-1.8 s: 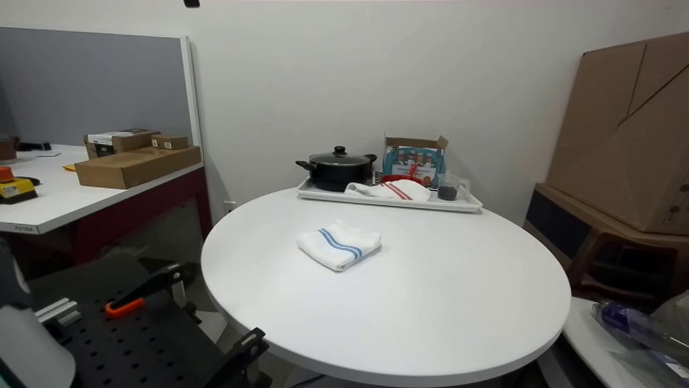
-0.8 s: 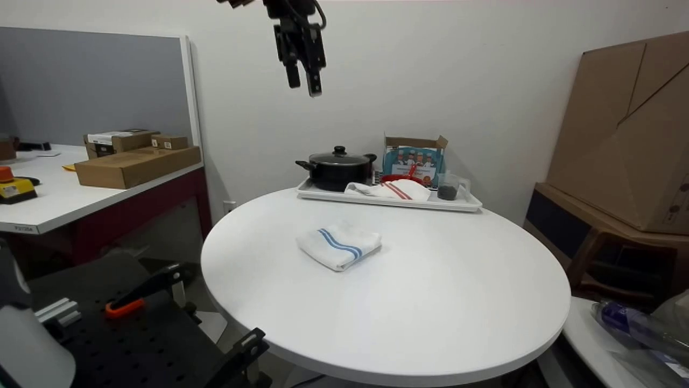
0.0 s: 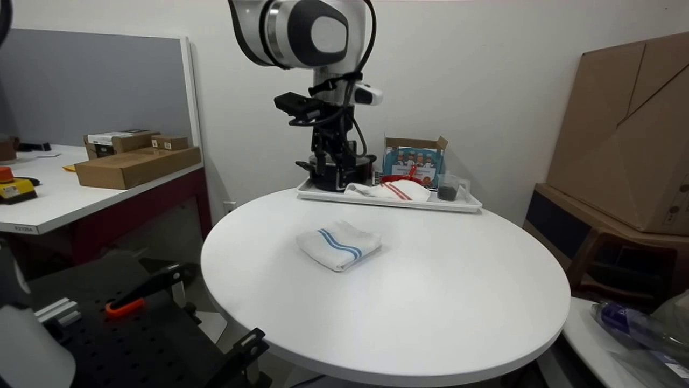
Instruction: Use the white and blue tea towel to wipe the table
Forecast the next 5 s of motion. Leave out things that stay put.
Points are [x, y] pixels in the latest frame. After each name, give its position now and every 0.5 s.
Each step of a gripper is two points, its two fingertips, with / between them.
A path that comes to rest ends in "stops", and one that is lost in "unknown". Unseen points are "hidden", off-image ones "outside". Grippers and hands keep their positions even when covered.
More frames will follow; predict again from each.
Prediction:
gripper: [341, 188]/[322, 174] [340, 220]/[322, 205] [337, 244]/[319, 229] [340, 247]/[322, 232] [347, 242]/[331, 225] [342, 231]/[328, 212] [352, 236]/[337, 217] [355, 248]/[341, 228] [354, 260]/[341, 240] [349, 254]/[341, 244] [330, 247]/[328, 243]

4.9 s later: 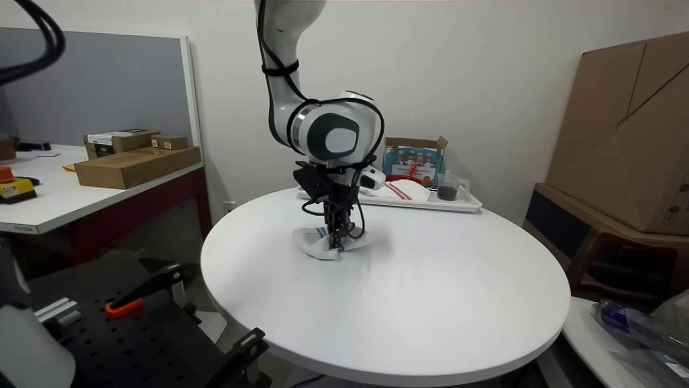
white and blue tea towel: [334, 240] [284, 237] [250, 236] [238, 238] [265, 261] [301, 295] [344, 322] [401, 329] [419, 301] [433, 270] [426, 249]
gripper: [335, 247]/[332, 244] [289, 243]/[286, 240] [255, 241]/[252, 239] [245, 243]/[242, 241] [269, 268]/[266, 265] [302, 307]/[300, 302] [342, 338]/[341, 331] [398, 346]/[396, 338] [436, 313]/[432, 307] [455, 269]/[451, 265] [427, 259]/[423, 256]

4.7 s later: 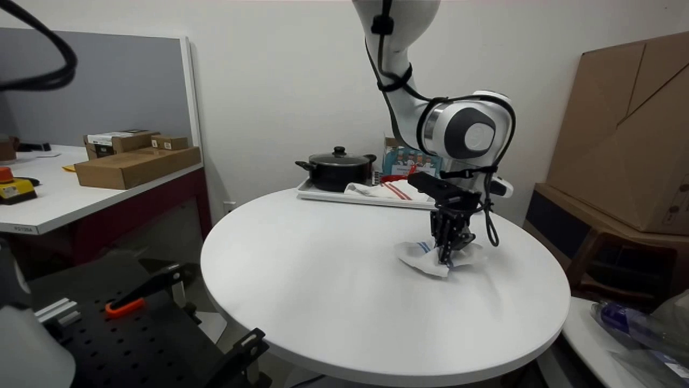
white and blue tea towel: [440, 255] [414, 243] [387, 230] [360, 219] [328, 215] [302, 220] [309, 232] [359, 253] [410, 280] [414, 297] [371, 281]
gripper: [442, 263]/[438, 259] [416, 252]/[412, 250] [393, 237]/[388, 235] [369, 226]/[364, 224] [335, 221]/[331, 220] [305, 227]/[301, 225] [314, 237]/[308, 237] [363, 256]/[357, 256] [427, 282]/[419, 282] [427, 309]/[419, 308] [379, 286]/[372, 285]

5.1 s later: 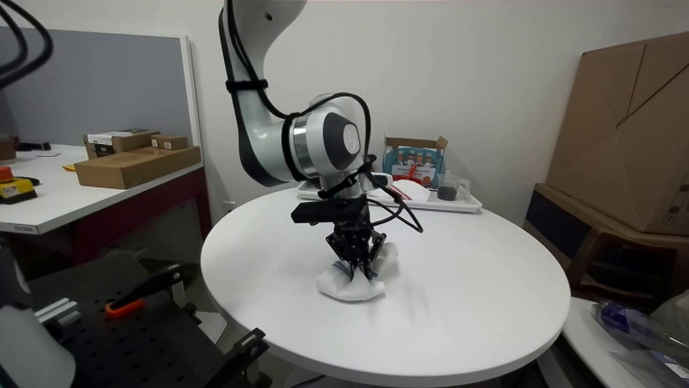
white and blue tea towel: [357, 274] [319, 245] [299, 227] [281, 221] [258, 231] [302, 251] [360, 277] [393, 301] [352, 298] [300, 282] [281, 266]
gripper: [365, 277]/[359, 277] [326, 249]/[320, 248] [308, 228]/[303, 228] [290, 223]/[285, 223] [268, 234]/[263, 234] [312, 256]/[306, 255] [370, 282]/[363, 281] [404, 307]/[397, 305] [366, 307]/[358, 306] [311, 286]/[304, 285] [292, 270]/[286, 270]

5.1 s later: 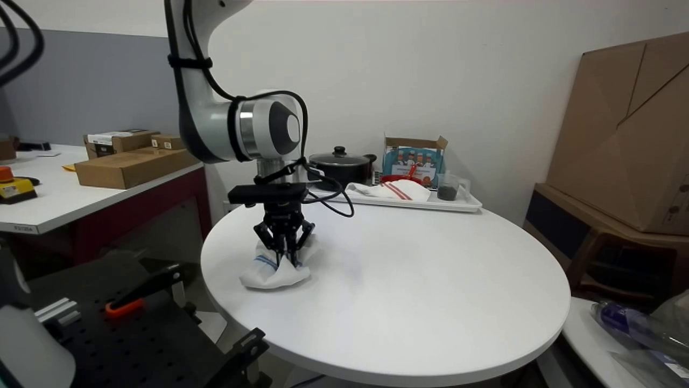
white and blue tea towel: [279, 264] [286, 242] [304, 225] [355, 239] [405, 253] [430, 264] [402, 270] [326, 257] [287, 238] [304, 220] [333, 219]
gripper: [292, 267]/[285, 267] [292, 241]/[287, 241] [308, 225]/[303, 226] [353, 225]/[348, 226] [405, 244]/[399, 244] [459, 278]/[452, 278] [428, 281]/[421, 281] [329, 260]/[323, 260] [295, 243]/[289, 243] [309, 221]/[304, 221] [346, 219]/[342, 218]

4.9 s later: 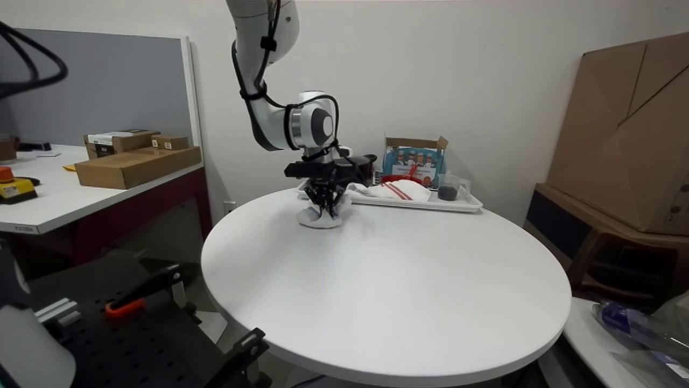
white and blue tea towel: [323, 212] [361, 237] [400, 262] [411, 279] [303, 263] [287, 244] [301, 227] [351, 229] [422, 244] [409, 261] [343, 265]
gripper: [331, 217]/[327, 216] [410, 238]/[404, 237] [486, 283]/[479, 281] [419, 285]/[412, 283] [314, 270]/[308, 268] [296, 250]/[290, 249] [308, 229]/[303, 229] [349, 225]/[344, 225] [429, 249]/[423, 248] [460, 278]/[453, 276] [381, 277]/[374, 276]

